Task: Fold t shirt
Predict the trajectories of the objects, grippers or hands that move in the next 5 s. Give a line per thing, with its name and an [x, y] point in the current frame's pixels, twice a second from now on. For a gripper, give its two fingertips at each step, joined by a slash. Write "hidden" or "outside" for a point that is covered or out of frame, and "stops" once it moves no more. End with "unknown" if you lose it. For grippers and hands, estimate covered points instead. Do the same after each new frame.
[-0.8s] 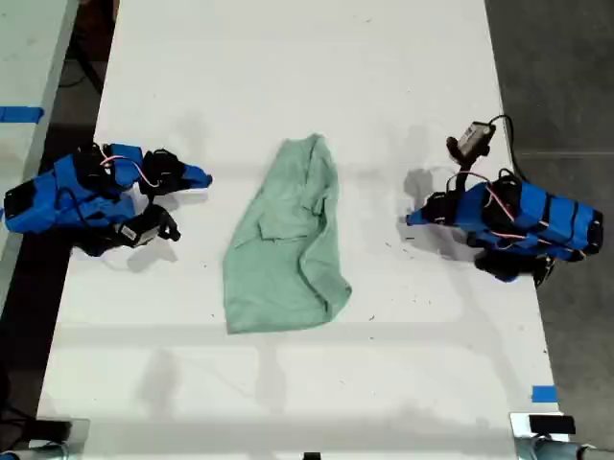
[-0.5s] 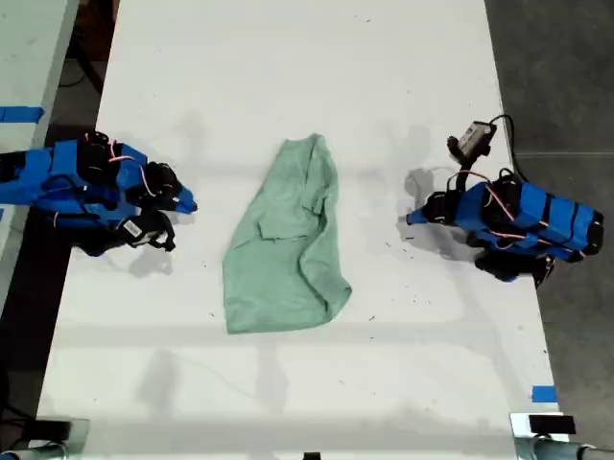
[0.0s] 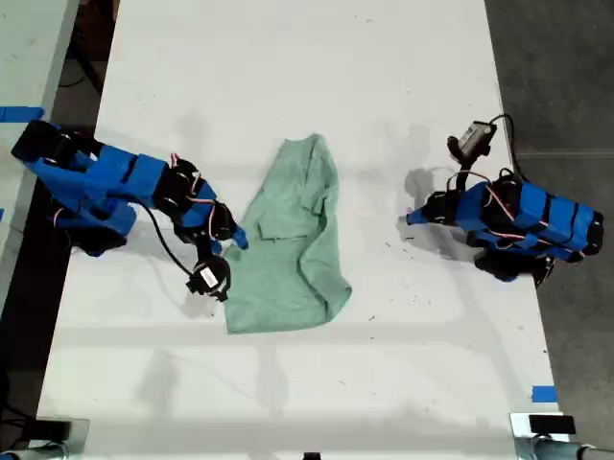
left gripper: [246, 247]/[220, 253] [241, 253]/[224, 257] [236, 259]/[228, 261] [298, 258]/[279, 258] [326, 269]/[307, 269] [292, 244]/[279, 246] [245, 209]/[238, 212] [209, 182]/[207, 186] stops

